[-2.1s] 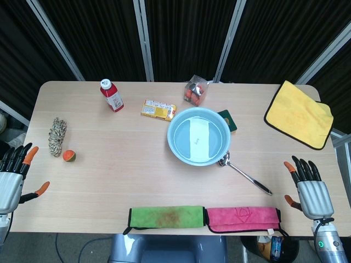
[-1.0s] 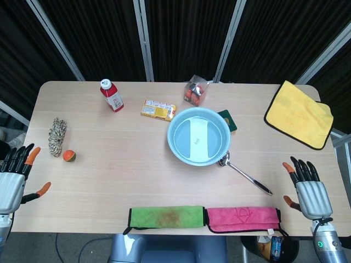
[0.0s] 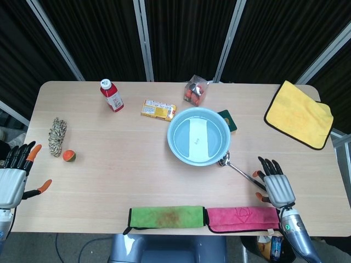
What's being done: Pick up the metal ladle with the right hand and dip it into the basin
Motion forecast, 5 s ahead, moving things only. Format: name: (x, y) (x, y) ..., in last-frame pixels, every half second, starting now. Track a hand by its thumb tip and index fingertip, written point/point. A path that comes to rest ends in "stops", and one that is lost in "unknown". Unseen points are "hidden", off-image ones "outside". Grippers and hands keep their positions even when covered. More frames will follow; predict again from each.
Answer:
metal ladle with black handle: (244, 174) (244, 174) (244, 174) (244, 174) (245, 174) (245, 174) (247, 178) (252, 178) (263, 179) (276, 182) (283, 184)
left robot hand: (51, 180)/(41, 145) (52, 179)/(42, 144) (52, 178)/(43, 143) (51, 177)/(41, 142) (49, 176)/(38, 141) (48, 175)/(36, 140) (47, 175)/(35, 140) (47, 176)/(35, 141) (48, 176)/(36, 141) (50, 177)/(38, 142) (51, 178)/(40, 142)
right robot hand: (256, 193)/(253, 175) (256, 186)/(253, 169) (255, 185)/(253, 168) (251, 184)/(249, 169) (249, 181)/(246, 170) (249, 179)/(247, 173) (250, 179)/(249, 175) (255, 179)/(255, 175) (267, 180)/(265, 176) (282, 184)/(280, 179) (291, 186)/(290, 182)

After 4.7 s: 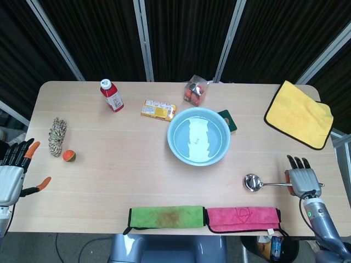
metal ladle with black handle: (281, 184) (284, 185) (287, 185) (291, 184) (293, 176) (278, 169) (259, 159) (243, 152) (226, 145) (219, 141) (214, 146)
right robot hand: (288, 186)/(287, 181) (293, 187)/(292, 182) (297, 187)/(296, 183) (300, 186)/(300, 182) (304, 179)/(304, 174) (289, 171)/(289, 166) (269, 159)/(269, 155) (253, 153)/(252, 149) (237, 146)/(236, 142) (228, 142)/(227, 138) (224, 148)/(223, 144)

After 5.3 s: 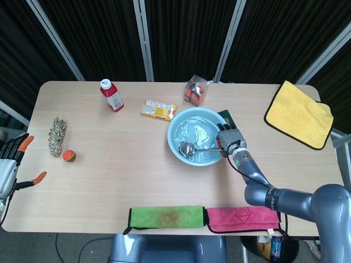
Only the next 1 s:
metal ladle with black handle: (211, 150) (215, 147) (222, 143)
right robot hand: (221, 152)/(220, 147) (223, 149)/(222, 145) (229, 146)/(228, 141)

